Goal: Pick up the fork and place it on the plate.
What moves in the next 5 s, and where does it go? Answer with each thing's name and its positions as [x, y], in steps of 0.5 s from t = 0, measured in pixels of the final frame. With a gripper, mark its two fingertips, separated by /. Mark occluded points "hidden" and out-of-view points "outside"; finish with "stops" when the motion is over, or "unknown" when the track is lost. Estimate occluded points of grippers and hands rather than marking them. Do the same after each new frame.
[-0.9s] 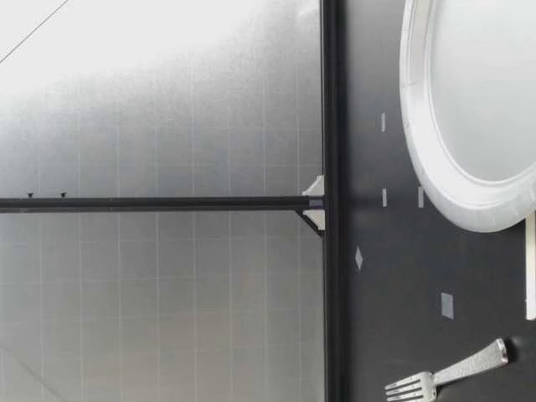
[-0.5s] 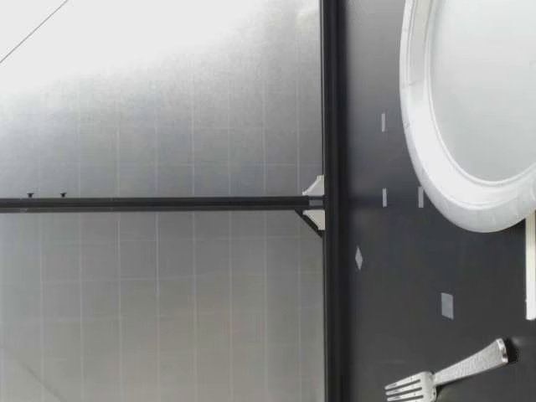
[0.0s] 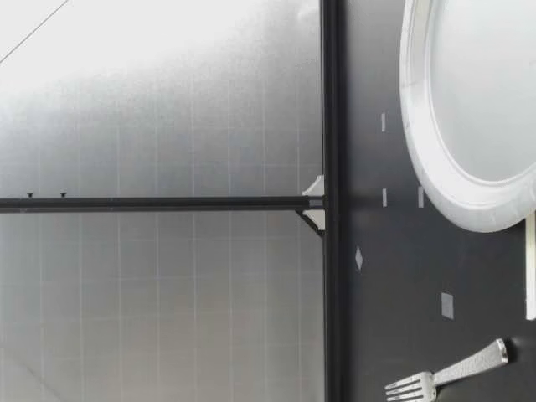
silver fork: [446, 375] [446, 375] [446, 375] [446, 375] [446, 375] [446, 375] [448, 371] [347, 314] [258, 237] [170, 159] [118, 91]
robot's left gripper: outside [246, 368]/outside [356, 366]/outside [371, 353]/outside [396, 355]/outside [400, 359]/[441, 399] [416, 363]/[436, 383] [321, 328]/[322, 329] [188, 229]/[188, 229] [177, 188]/[175, 187] [99, 42]/[96, 42]
robot's right gripper: outside outside outside outside outside outside outside outside outside outside outside/[45, 3]

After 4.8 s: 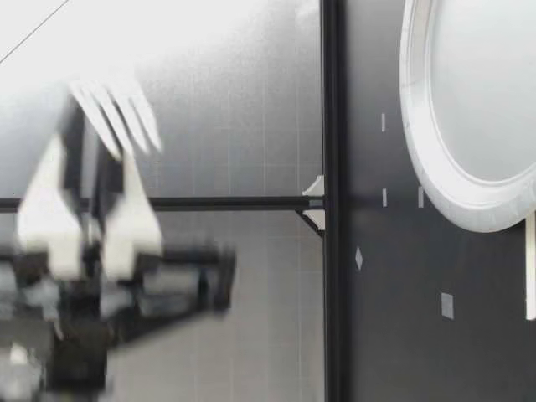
silver fork: [117, 113] [119, 57] [123, 28] [128, 17] [133, 9] [137, 8] hidden hidden [500, 8] [505, 13] [506, 14]
white plate: [490, 88] [490, 88] [490, 88] [490, 88] [490, 88] [490, 88] [490, 88] [490, 88] [479, 101] [492, 109] [496, 111]
robot's left gripper: [96, 101]/[93, 101] [105, 41]/[102, 41] [112, 14]/[109, 13] [109, 1]/[106, 0] outside [209, 90]/[84, 47] [132, 170]/[77, 138] [50, 64]/outside [45, 78]/outside [45, 93]/outside outside
robot's right gripper: outside [139, 5]/[35, 5] outside/[54, 0] outside/[124, 2] outside outside outside outside outside outside outside

